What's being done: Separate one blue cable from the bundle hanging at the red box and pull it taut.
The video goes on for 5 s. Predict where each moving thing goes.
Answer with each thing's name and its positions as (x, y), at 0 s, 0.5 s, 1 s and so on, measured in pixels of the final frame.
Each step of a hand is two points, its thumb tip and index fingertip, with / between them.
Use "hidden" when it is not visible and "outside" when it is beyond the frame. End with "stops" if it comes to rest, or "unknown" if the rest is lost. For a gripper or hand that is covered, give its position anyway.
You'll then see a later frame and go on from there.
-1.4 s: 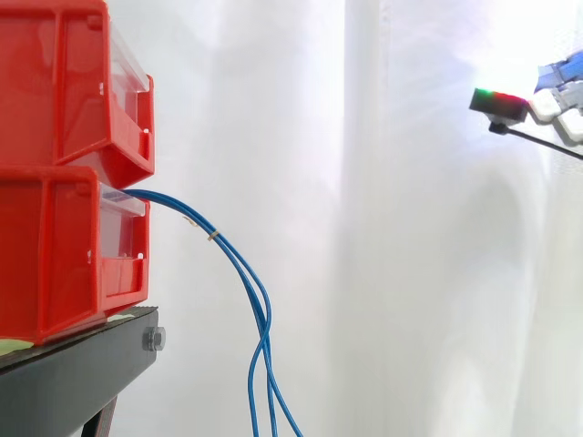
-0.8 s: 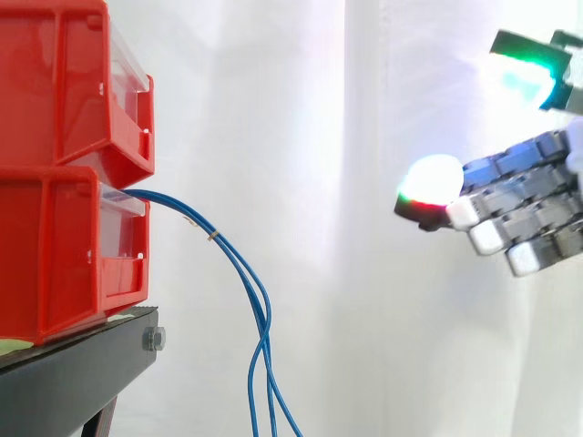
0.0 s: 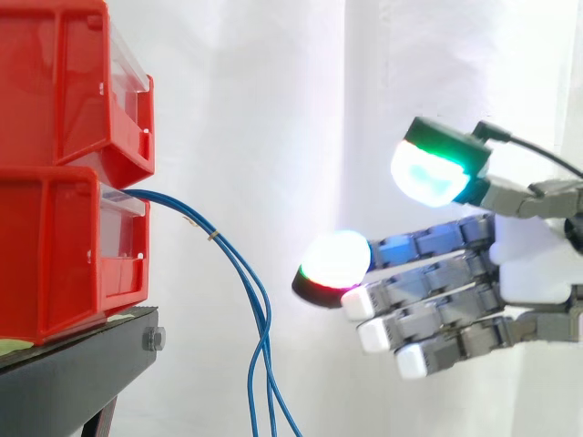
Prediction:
blue cable bundle: (250, 280) (250, 280) (250, 280) (250, 280) (250, 280) (251, 280) (254, 280) (257, 278) (269, 276) (287, 274) (305, 272)
five-fingered robot hand: (412, 185)/(339, 242) (376, 210)/(298, 267) (340, 235)/(258, 292) (315, 259)/(229, 317) (304, 263)/(217, 321) (300, 264)/(208, 327) (296, 255)/(202, 316) (289, 232)/(198, 295) (289, 213)/(206, 275) (295, 200)/(222, 256) (300, 187)/(239, 237)

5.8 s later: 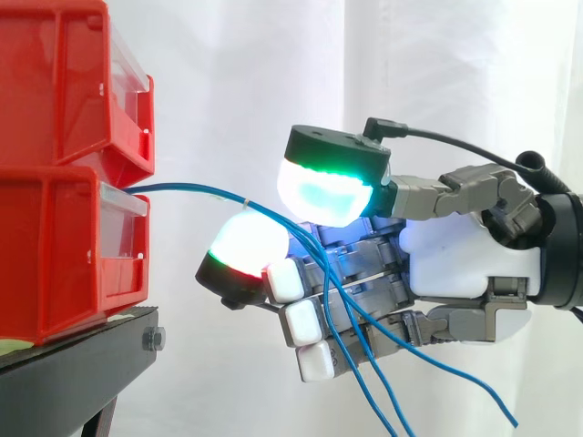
blue cable bundle: (322, 259) (336, 257) (342, 254) (342, 254) (342, 254) (343, 252) (343, 251) (338, 256) (333, 261) (336, 264) (339, 268)
five-fingered robot hand: (302, 208)/(258, 218) (301, 194)/(268, 212) (297, 192)/(274, 210) (294, 203)/(277, 210) (295, 194)/(277, 210) (294, 184)/(276, 208) (294, 180)/(275, 206) (300, 189)/(276, 213) (306, 197)/(276, 221) (296, 196)/(277, 224) (294, 215)/(279, 225)

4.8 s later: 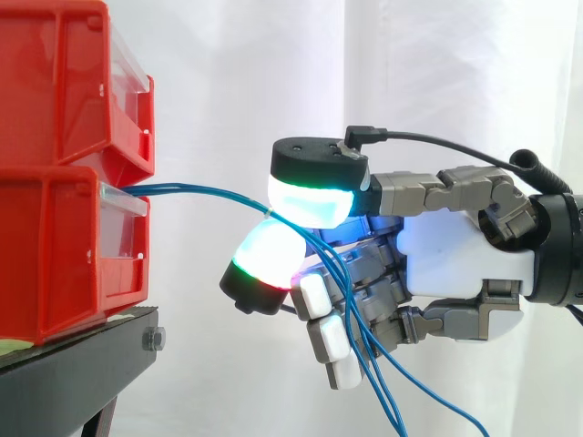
blue cable bundle: (339, 268) (340, 269) (334, 274) (345, 262) (350, 261) (357, 256) (358, 256) (368, 255) (377, 254) (382, 254) (382, 252)
five-fingered robot hand: (293, 214)/(280, 226) (296, 216)/(278, 225) (312, 232)/(281, 224) (308, 193)/(284, 210) (303, 183)/(282, 206) (302, 198)/(278, 201) (296, 193)/(277, 200) (311, 189)/(283, 198) (302, 194)/(278, 200) (298, 196)/(276, 200) (297, 195)/(276, 200)

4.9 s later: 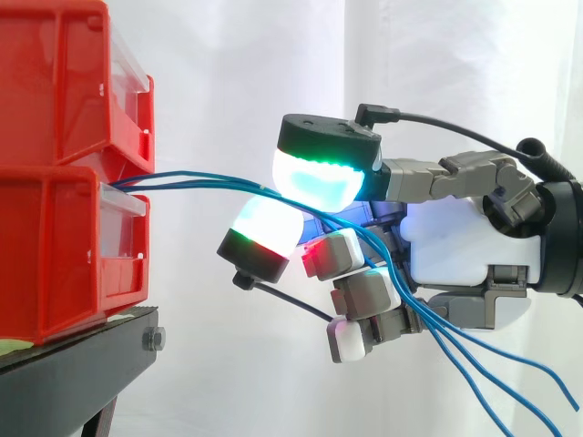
blue cable bundle: (382, 253) (383, 249) (380, 249) (378, 248) (378, 247) (379, 246) (381, 245) (382, 243) (384, 242) (388, 239) (396, 236)
five-fingered robot hand: (297, 196)/(276, 200) (296, 190)/(277, 198) (300, 189)/(280, 197) (301, 182)/(283, 195) (298, 167)/(284, 192) (297, 146)/(285, 190) (300, 173)/(284, 192) (294, 182)/(276, 192) (290, 180)/(276, 190) (293, 173)/(279, 188) (298, 174)/(281, 188)

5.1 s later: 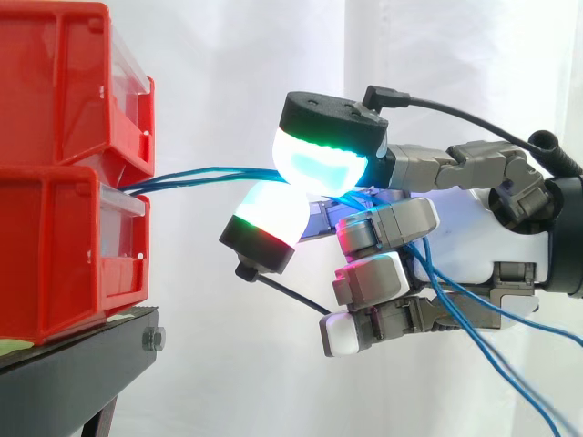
blue cable bundle: (397, 236) (389, 239) (388, 240) (397, 252) (400, 263) (406, 246) (407, 244) (407, 237) (410, 223) (408, 218) (406, 216)
five-fingered robot hand: (297, 179)/(281, 188) (302, 164)/(282, 188) (293, 178)/(283, 191) (298, 170)/(287, 211) (302, 204)/(295, 228) (314, 168)/(305, 209) (316, 179)/(310, 208) (317, 179)/(309, 201) (321, 170)/(311, 187) (325, 168)/(313, 183) (334, 173)/(315, 179)

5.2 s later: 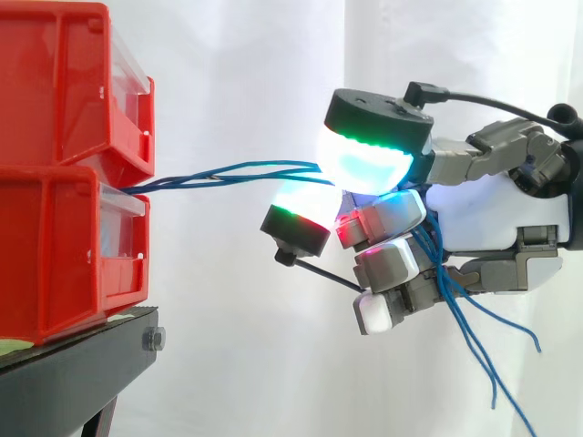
five-fingered robot hand: (339, 177)/(315, 178) (329, 156)/(315, 176) (326, 158)/(314, 176) (331, 170)/(315, 176) (330, 166)/(317, 175) (330, 161)/(319, 174) (330, 159)/(320, 174) (334, 165)/(320, 174) (335, 163)/(321, 173) (335, 158)/(322, 173) (334, 156)/(323, 172)

